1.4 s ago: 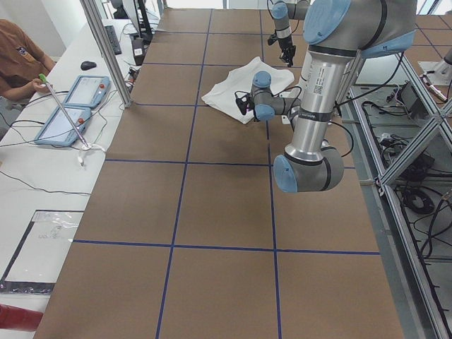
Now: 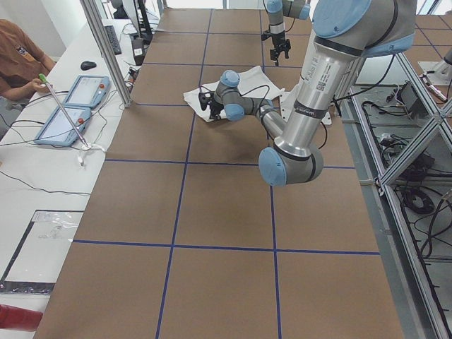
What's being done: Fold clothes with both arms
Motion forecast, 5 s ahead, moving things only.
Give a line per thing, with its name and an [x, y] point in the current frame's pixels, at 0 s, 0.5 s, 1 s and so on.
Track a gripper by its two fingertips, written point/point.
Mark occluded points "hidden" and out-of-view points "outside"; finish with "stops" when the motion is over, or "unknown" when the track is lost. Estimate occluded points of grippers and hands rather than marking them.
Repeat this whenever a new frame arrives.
white cloth garment: [232, 94] [222, 98] [213, 101] stops
robot's left gripper: [209, 118]/[209, 118] [172, 113]/[171, 113] [171, 108]/[170, 99] [186, 103]/[185, 93] stops
robot's right gripper: [277, 66]/[286, 59] [266, 66]/[276, 61] [253, 73]/[263, 69] [254, 83]/[259, 74] [256, 89]/[255, 77] [254, 90]/[252, 78] [248, 87]/[246, 75] [242, 84]/[239, 72] [241, 76]/[239, 65] [242, 78]/[246, 68] [243, 82]/[253, 77]

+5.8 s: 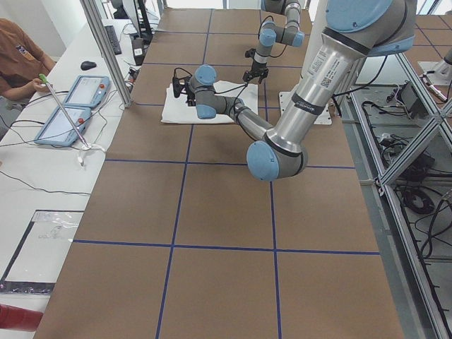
robot's left gripper: [187, 102]/[186, 91] [187, 103]/[186, 91] [187, 103]/[186, 91] [187, 102]/[186, 91] [187, 103]/[186, 91] [187, 105]/[186, 94] [206, 108]/[204, 97] [247, 117]/[242, 108] [262, 123]/[257, 114] [263, 125]/[259, 117] [260, 121]/[259, 120]

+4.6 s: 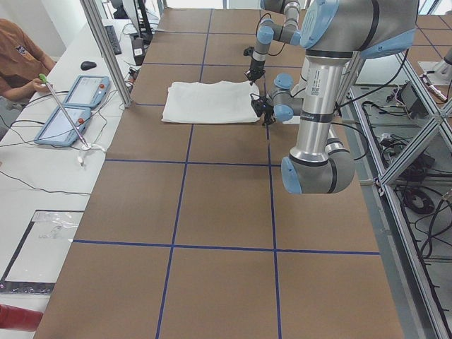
white cloth garment: [210, 102] [211, 102] [212, 102] [214, 101] [224, 98] [233, 95] [226, 98] [220, 100] stops
robot's left gripper: [263, 125]/[259, 117] [260, 120]/[259, 120] [258, 113]/[258, 113] [261, 108]/[261, 108] [278, 95]/[278, 95] [267, 80]/[267, 80] [234, 83]/[234, 83] [210, 95]/[210, 95] [191, 106]/[189, 100] [183, 116]/[183, 101] [177, 140]/[184, 124]
robot's right gripper: [251, 85]/[252, 85] [251, 85]/[252, 85] [251, 85]/[252, 84] [254, 81]/[255, 81] [265, 69]/[266, 68] [257, 57]/[258, 57] [229, 60]/[230, 60] [210, 71]/[211, 71] [194, 75]/[198, 73] [186, 56]/[194, 50] [196, 29]/[200, 23]

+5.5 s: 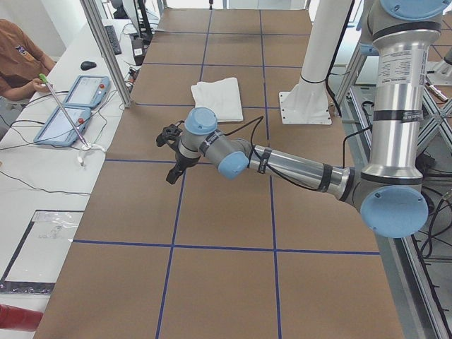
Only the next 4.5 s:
robot's left gripper: [172, 181]/[187, 165] [176, 207]/[190, 187] [181, 213]/[193, 192] [182, 208]/[195, 187] [184, 207]/[196, 186] [186, 206]/[198, 185] [186, 206]/[198, 185] [186, 207]/[198, 186] [187, 213]/[198, 192] [190, 221]/[201, 198]
robot's right gripper: [211, 10]/[212, 5] [217, 6]/[217, 1] [218, 8]/[218, 3] stops

